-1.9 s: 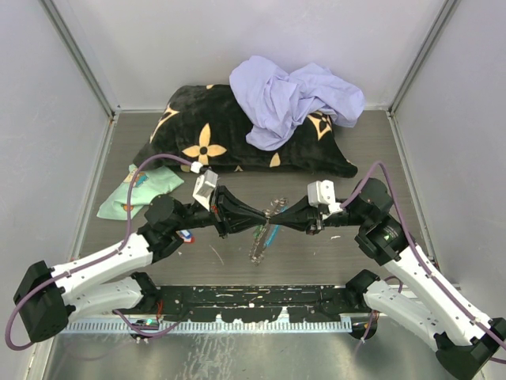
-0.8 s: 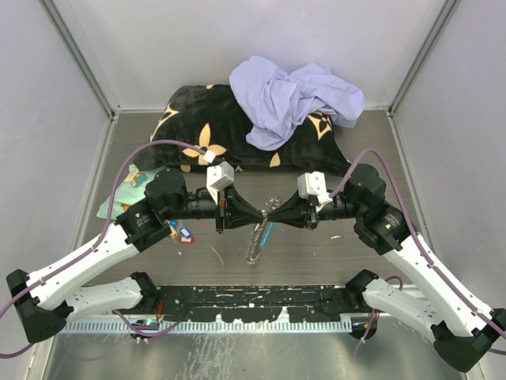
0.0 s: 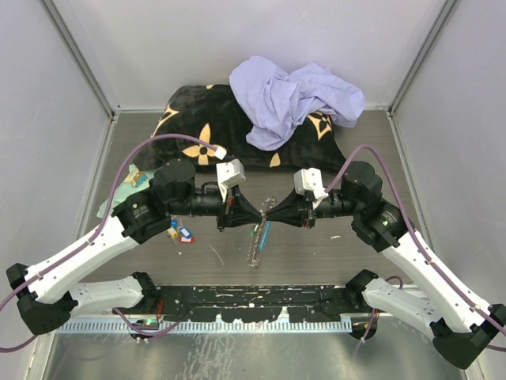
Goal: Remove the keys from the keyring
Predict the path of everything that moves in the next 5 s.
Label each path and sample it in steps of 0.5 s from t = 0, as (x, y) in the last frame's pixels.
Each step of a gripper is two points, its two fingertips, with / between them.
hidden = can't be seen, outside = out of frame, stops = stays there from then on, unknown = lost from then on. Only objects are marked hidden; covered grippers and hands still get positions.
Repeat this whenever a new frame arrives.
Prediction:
large metal keyring with blue handle: (262, 230) (259, 238) (259, 239) (260, 241) (262, 243) (262, 243) (262, 240) (265, 238) (270, 236) (271, 224) (272, 225)
key with green tag: (255, 230) (254, 235) (254, 237) (256, 237) (257, 237) (256, 237) (257, 234) (259, 234) (266, 231) (267, 224) (267, 223)
robot's left gripper: (262, 218)/(262, 219) (260, 225)/(260, 226) (260, 226)/(260, 227) (262, 226)/(262, 227) (262, 227)/(262, 227) (261, 228)/(261, 228) (261, 227)/(261, 228) (256, 214)/(260, 229) (250, 211)/(254, 222) (256, 210)/(259, 214) (262, 210)/(264, 213)
robot's right gripper: (266, 216)/(266, 213) (266, 216)/(266, 212) (266, 227)/(264, 220) (264, 226)/(263, 222) (265, 228)/(264, 224) (264, 231)/(263, 227) (262, 227)/(262, 227) (265, 223)/(265, 223) (270, 223)/(270, 223) (272, 216)/(272, 216) (272, 216)/(272, 216)

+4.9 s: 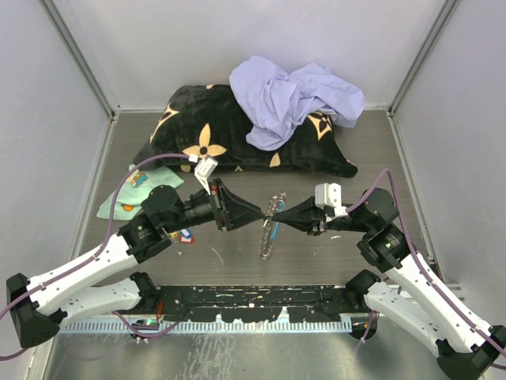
large metal keyring with blue handle: (272, 224) (270, 229) (270, 226) (270, 224) (270, 226) (270, 227) (270, 228) (270, 229) (268, 230) (265, 231) (265, 234)
key with green tag: (267, 222) (266, 223) (267, 226) (266, 224) (266, 225) (265, 226) (264, 227) (263, 228) (263, 229) (262, 229) (260, 232)
robot's left gripper: (261, 210)/(263, 213) (265, 213)/(266, 215) (266, 215)/(266, 215) (265, 213)/(266, 213) (262, 212)/(264, 213) (250, 208)/(251, 220) (263, 213)/(263, 225) (268, 217)/(268, 222) (269, 218)/(269, 219) (265, 220)/(265, 221) (265, 224)/(265, 225)

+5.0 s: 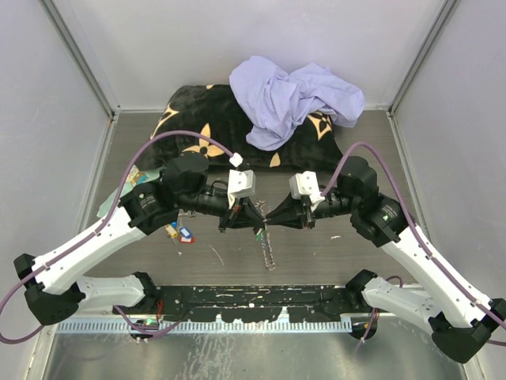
large metal keyring with blue handle: (265, 234) (265, 233) (269, 232) (268, 231) (269, 227) (270, 228) (270, 226) stops
key with green tag: (259, 232) (260, 231) (266, 232) (266, 230) (267, 227) (267, 226) (266, 224) (266, 225) (266, 227) stops
robot's left gripper: (265, 224)/(265, 225) (265, 223)/(265, 226) (250, 218)/(251, 235) (258, 211)/(259, 217) (262, 207)/(261, 210) (262, 212)/(261, 214) (264, 213)/(263, 215) (267, 214)/(266, 216) (268, 217)/(267, 218) stops
robot's right gripper: (266, 221)/(266, 217) (266, 221)/(266, 221) (270, 219)/(270, 219) (271, 216)/(271, 216) (272, 214)/(272, 214) stops

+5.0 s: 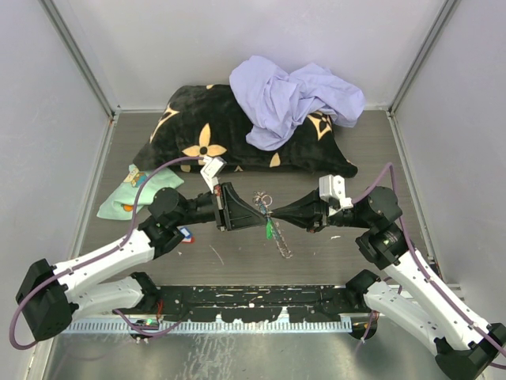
robot's left gripper: (267, 219)/(267, 220) (260, 219)/(258, 225) (251, 210)/(251, 222) (263, 212)/(264, 221) (259, 209)/(260, 218) (266, 212)/(266, 219) (268, 213)/(268, 215) stops

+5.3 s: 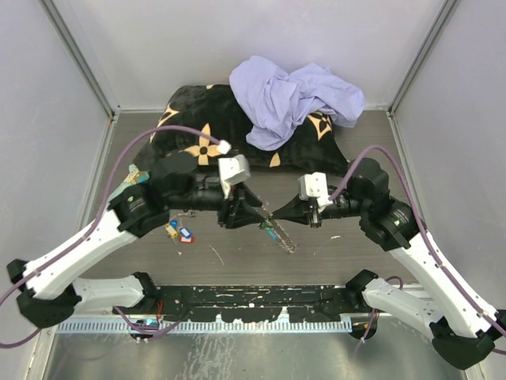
large metal keyring with blue handle: (274, 226) (271, 224) (269, 221) (268, 219) (268, 221) (269, 222) (269, 221) (270, 219) (278, 216) (286, 216) (288, 216)
key with green tag: (264, 226) (263, 221) (264, 216) (265, 214) (265, 217) (264, 216) (264, 213) (254, 216) (233, 213) (209, 207) (198, 212)
robot's left gripper: (263, 206)/(265, 219) (252, 203)/(255, 210) (256, 204)/(260, 207) (258, 205)/(263, 208) (262, 209)/(263, 209) (262, 210)/(262, 210) (262, 213)/(262, 213) (252, 211)/(253, 211) (227, 206)/(228, 206) (208, 202)/(209, 202) (187, 209)/(193, 203)
robot's right gripper: (272, 215)/(272, 215) (271, 214)/(271, 214) (271, 209)/(271, 209) (271, 208)/(271, 208) (271, 208)/(271, 208) (271, 208)/(271, 208) (271, 208)/(271, 208) (274, 205)/(274, 205) (284, 201)/(284, 201) (290, 204)/(290, 204) (291, 203)/(291, 203)

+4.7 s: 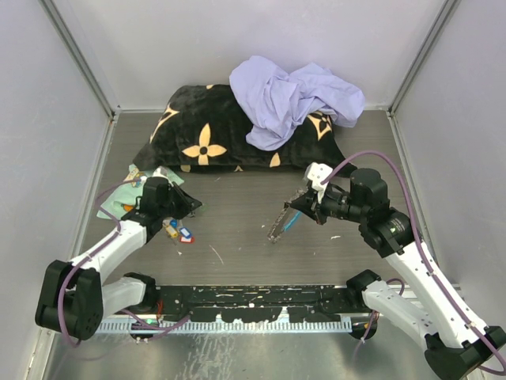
large metal keyring with blue handle: (288, 216) (288, 216) (292, 213) (307, 206) (323, 206) (336, 210) (337, 220) (338, 224) (337, 225) (335, 224) (332, 225)
robot's left gripper: (199, 204)/(199, 203) (178, 202)/(192, 190) (188, 204)/(203, 200) (191, 203)/(196, 202) (188, 208)/(194, 207) (178, 217)/(192, 220) (173, 214)/(190, 219) (174, 211)/(191, 218) (174, 212)/(191, 218) (175, 212)/(193, 217) (171, 209)/(191, 210)
robot's right gripper: (291, 203)/(291, 203) (292, 203)/(292, 203) (297, 201)/(297, 201) (313, 191)/(313, 191) (331, 191)/(331, 191) (344, 199)/(344, 199) (344, 209)/(345, 209) (339, 208)/(339, 208) (334, 205)/(335, 205) (331, 202)/(331, 201) (322, 202)/(335, 191)

